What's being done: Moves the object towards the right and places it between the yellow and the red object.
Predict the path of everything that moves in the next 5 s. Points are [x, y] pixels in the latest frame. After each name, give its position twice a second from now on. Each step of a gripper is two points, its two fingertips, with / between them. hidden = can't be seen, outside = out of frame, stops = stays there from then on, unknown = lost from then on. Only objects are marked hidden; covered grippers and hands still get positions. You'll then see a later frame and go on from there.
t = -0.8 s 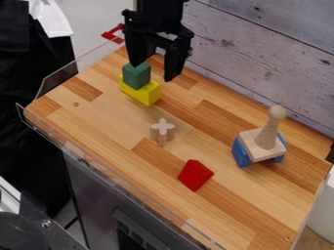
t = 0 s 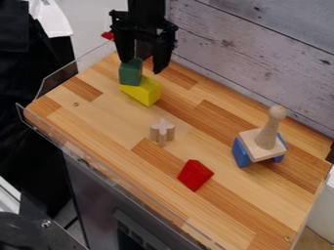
green cube: [131, 71] [131, 71] [131, 71] [129, 72] [126, 73] [134, 62] [136, 67] [141, 80] [151, 94] [160, 108] [166, 109]
black robot gripper: [126, 63]/[157, 74] [120, 60]/[151, 70] [115, 60]/[148, 70] [108, 76]/[142, 81] [111, 80]/[138, 85] [121, 67]/[146, 75] [122, 73]/[149, 84] [127, 86]/[154, 98] [137, 99]/[163, 112] [147, 112]/[171, 126] [153, 112]/[176, 126]

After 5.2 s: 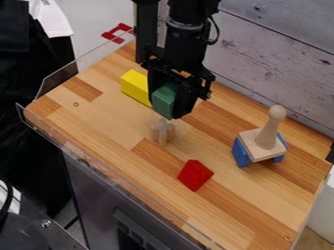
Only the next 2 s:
green cube: [166, 101] [161, 107] [156, 114] [154, 119] [154, 121]
black robot gripper: [152, 104]/[176, 118] [147, 110]/[171, 124] [142, 117]/[166, 130] [140, 120]/[165, 134] [139, 120]/[166, 135]

